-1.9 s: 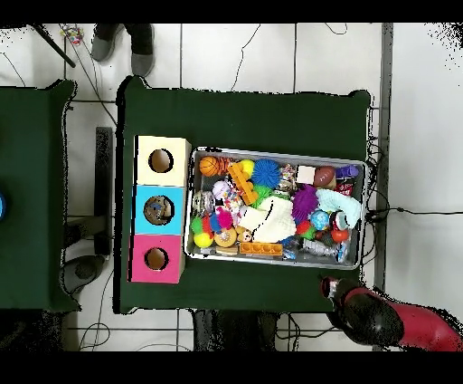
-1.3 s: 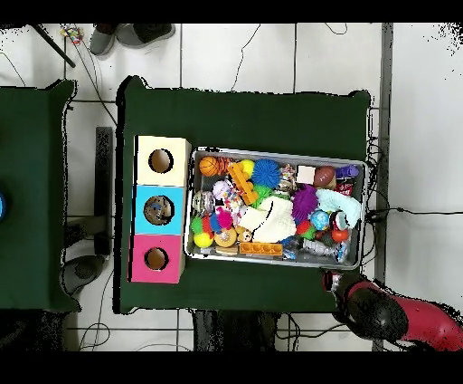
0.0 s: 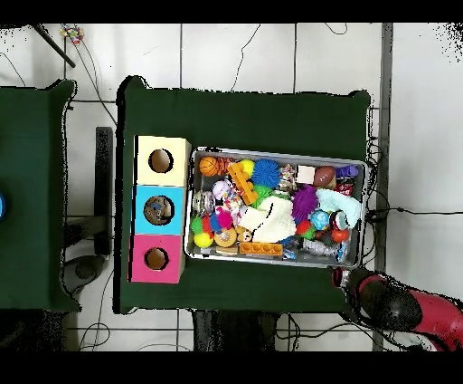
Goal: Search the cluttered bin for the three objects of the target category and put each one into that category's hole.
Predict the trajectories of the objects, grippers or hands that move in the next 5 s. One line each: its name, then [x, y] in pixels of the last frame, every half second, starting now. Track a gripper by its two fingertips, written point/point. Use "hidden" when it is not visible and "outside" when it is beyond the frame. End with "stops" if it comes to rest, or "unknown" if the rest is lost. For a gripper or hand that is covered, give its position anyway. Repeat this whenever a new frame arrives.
robot gripper: [337, 271]/[359, 274] [335, 270]/[357, 273] [331, 270]/[352, 273] [330, 269]/[352, 271] [331, 268]/[353, 271] [333, 267]/[355, 270] [329, 266]/[351, 269] [317, 263]/[339, 266] [316, 257]/[338, 260] [327, 251]/[349, 253] [338, 244]/[360, 247]

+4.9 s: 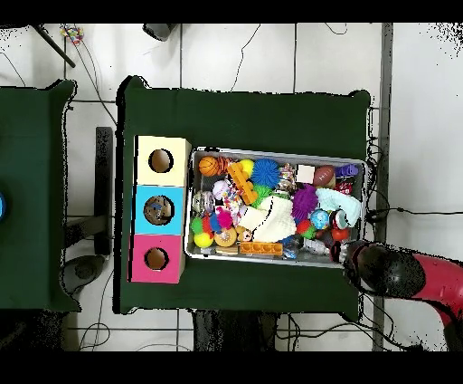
robot gripper: [336, 247]/[357, 250] [347, 234]/[369, 237] [349, 222]/[371, 225] [341, 216]/[363, 219] [327, 215]/[348, 218] [323, 225]/[345, 228] [351, 248]/[373, 251] [366, 272]/[388, 275] [359, 279]/[381, 281] [346, 279]/[367, 282] [341, 279]/[363, 282]

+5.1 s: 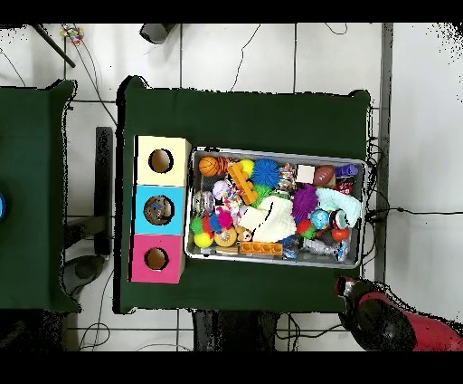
robot gripper: [340, 279]/[362, 282] [341, 275]/[363, 278] [339, 267]/[361, 270] [330, 256]/[352, 259] [324, 247]/[345, 250] [325, 249]/[347, 252] [331, 251]/[352, 254] stops

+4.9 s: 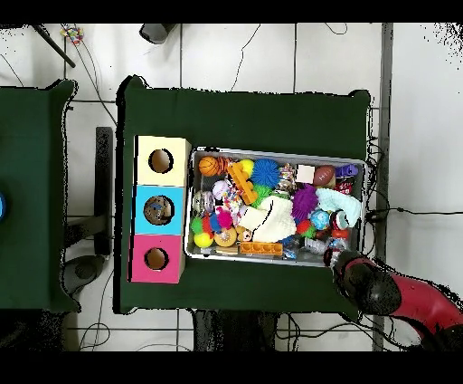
small blue and white figurine: [342, 251] [342, 251] [342, 251] [342, 250] hidden hidden hidden hidden [378, 256] [359, 251] [313, 250]
red-orange ball: [339, 233] [339, 233] [339, 233] [340, 230] [341, 225] [341, 225] [340, 234] [339, 245] stops
robot gripper: [330, 250]/[351, 252] [330, 250]/[350, 252] [333, 250]/[347, 252] [336, 248]/[346, 250] [338, 245]/[348, 247] [338, 245]/[348, 247] [348, 250]/[358, 252] [365, 255]/[375, 257] [372, 255]/[382, 257] [354, 250]/[364, 252] [308, 250]/[318, 251]

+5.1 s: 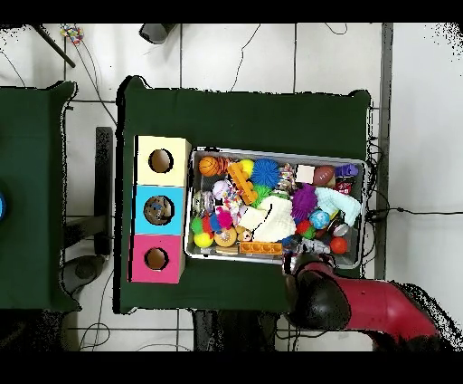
small blue and white figurine: [303, 250] [290, 260] [298, 272] [277, 272] [235, 270] [222, 273] [229, 274] [212, 270] [184, 264] [179, 254] [181, 243]
robot gripper: [298, 251]/[308, 251] [285, 261]/[295, 261] [293, 272]/[303, 273] [272, 272]/[282, 272] [230, 270]/[240, 271] [217, 273]/[227, 273] [224, 274]/[234, 275] [207, 270]/[217, 272] [179, 264]/[190, 265] [174, 254]/[184, 256] [176, 243]/[186, 244]

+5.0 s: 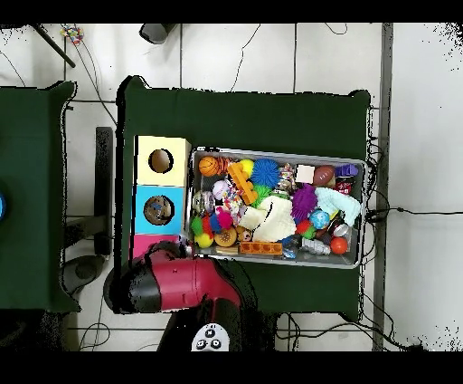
small blue and white figurine: [181, 243] [182, 238] [202, 231] [215, 230] [193, 229] [159, 220] [145, 206] [143, 190] [144, 181] [155, 174] [166, 176]
robot gripper: [176, 243]/[186, 244] [176, 238]/[187, 240] [197, 231]/[207, 233] [209, 230]/[220, 231] [188, 229]/[198, 231] [154, 220]/[164, 221] [140, 206]/[150, 208] [138, 190]/[148, 191] [139, 181]/[149, 182] [150, 174]/[160, 176] [161, 176]/[171, 178]

